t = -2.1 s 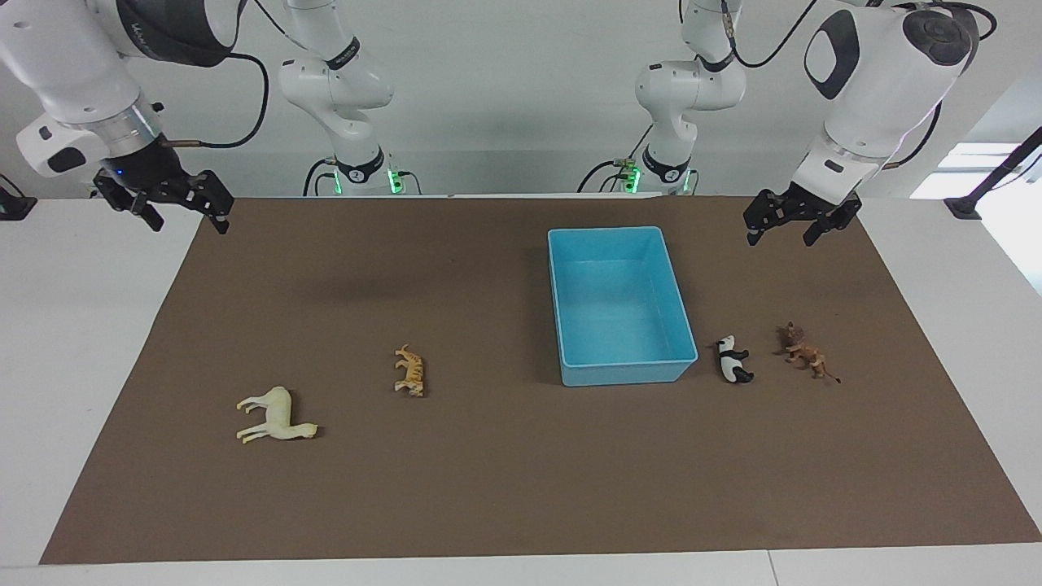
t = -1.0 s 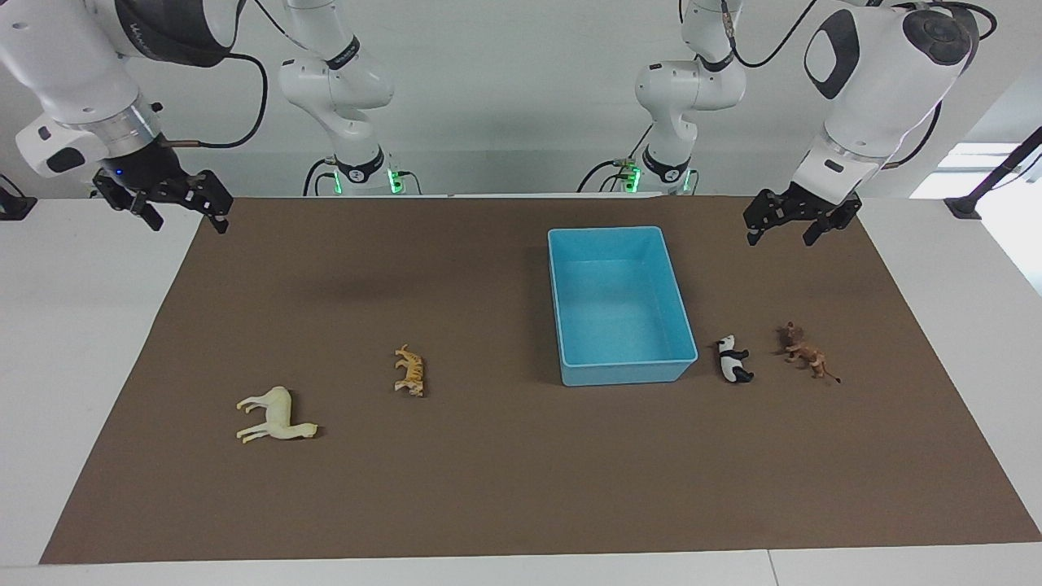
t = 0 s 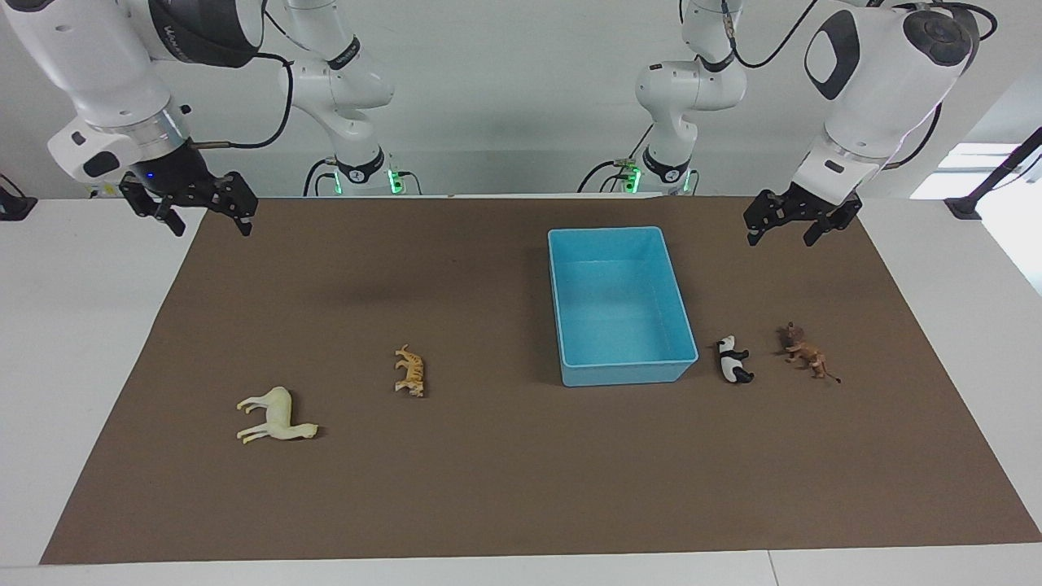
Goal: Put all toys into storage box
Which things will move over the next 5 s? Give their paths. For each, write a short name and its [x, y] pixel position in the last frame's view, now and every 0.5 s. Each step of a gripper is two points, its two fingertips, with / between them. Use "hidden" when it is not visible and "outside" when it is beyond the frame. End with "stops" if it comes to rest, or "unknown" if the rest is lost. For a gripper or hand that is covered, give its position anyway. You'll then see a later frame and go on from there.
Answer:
robot's left gripper: [755, 241]/[808, 240] [756, 240]/[808, 239] [756, 239]/[809, 238] [764, 254]/[814, 250] [740, 316]/[784, 312] [731, 343]/[774, 339] [715, 356]/[755, 352] [718, 361]/[753, 356] stops
robot's right gripper: [179, 231]/[241, 231] [182, 236]/[244, 236] [180, 251]/[240, 251] [204, 319]/[261, 318] [216, 355]/[270, 353] [222, 369]/[275, 367] [227, 395]/[282, 386] [238, 414]/[291, 400] [242, 421]/[295, 406] stops

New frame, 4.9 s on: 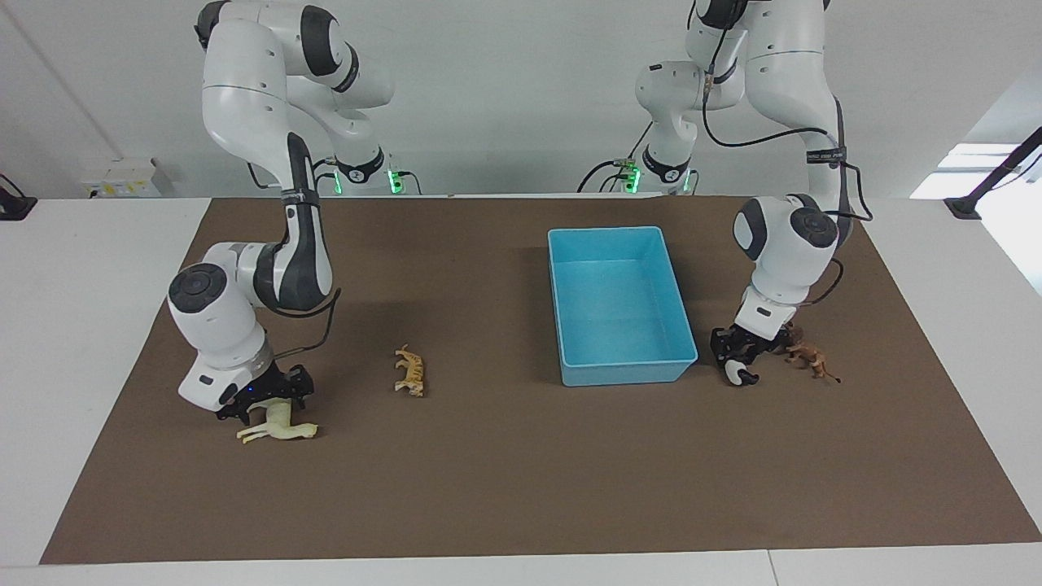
cream toy horse: [275, 417] [275, 418] [275, 420] [256, 397] [241, 374] [308, 326] [452, 292] [543, 286] [619, 295] [632, 295] [624, 299]
black and white toy panda: [738, 363] [748, 355] [754, 320] [681, 311] [610, 303] [588, 306] stops
robot's left gripper: [724, 364]/[749, 361] [734, 355]/[759, 351] [703, 304]/[729, 295] [611, 291]/[634, 282] [619, 279]/[659, 263] [753, 296]/[797, 285] [809, 330]/[842, 312] [813, 359]/[836, 335] [805, 363]/[826, 339] [804, 366]/[825, 342] [806, 364]/[820, 347]
robot's right gripper: [248, 421]/[300, 406] [261, 421]/[294, 412] [266, 420]/[288, 415] [239, 406]/[264, 401] [234, 364]/[259, 358] [289, 325]/[315, 320] [458, 282]/[482, 279] [578, 296]/[599, 291] [603, 289]/[623, 289] [570, 266]/[614, 272] [462, 292]/[516, 299]

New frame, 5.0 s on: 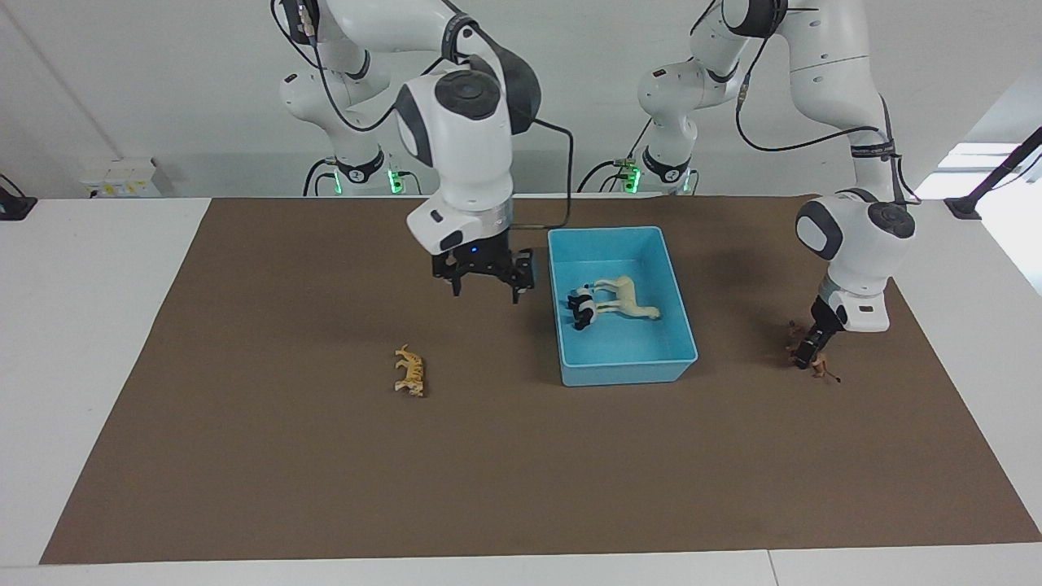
orange toy tiger: [410, 371] [410, 371] [410, 371] [410, 371] [410, 371] [409, 372] [406, 373] [409, 369] [468, 339] [574, 297] [607, 300]
brown toy lion: [806, 352] [801, 353] [712, 316] [647, 324] [634, 340] stops
robot's left gripper: [806, 364]/[820, 348] [804, 363]/[811, 355] [704, 323]/[714, 314] [642, 312]/[654, 300] [637, 304]/[668, 277] [704, 254]/[744, 235] [732, 240]/[778, 228] [743, 235]/[792, 226] [755, 222]/[806, 218] [772, 216]/[826, 212] [784, 218]/[837, 212]
robot's right gripper: [458, 294]/[512, 301] [397, 346]/[446, 347] [390, 362]/[436, 361] [392, 370]/[437, 370] [387, 372]/[432, 372] [389, 375]/[429, 375] [402, 377]/[419, 377] [406, 373]/[424, 372] [453, 332]/[473, 332] [588, 298]/[608, 297] [600, 303]/[620, 302]

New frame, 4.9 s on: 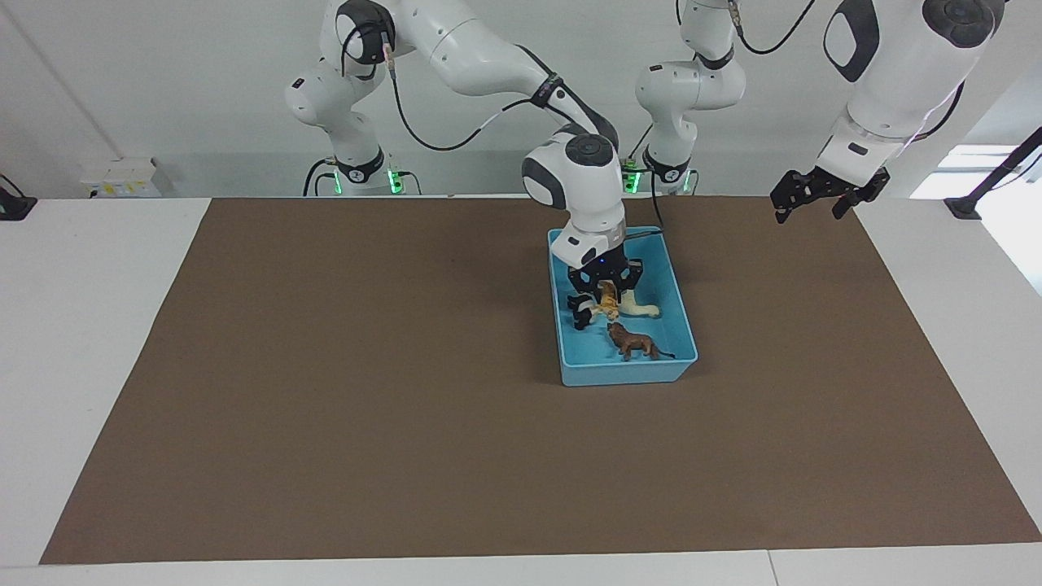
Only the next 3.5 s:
robot's left gripper: [784, 218]/[837, 212] [782, 218]/[836, 212] [776, 217]/[829, 213] [772, 234]/[825, 231] [778, 232]/[832, 228] [777, 229]/[831, 226] [774, 232]/[830, 230] [762, 228]/[820, 228]
robot's right gripper: [601, 304]/[619, 303] [581, 290]/[625, 295] [428, 325]/[480, 327] [259, 328]/[319, 322] [185, 285]/[242, 286] [190, 235]/[246, 236] [188, 231]/[249, 233] [195, 229]/[253, 230]

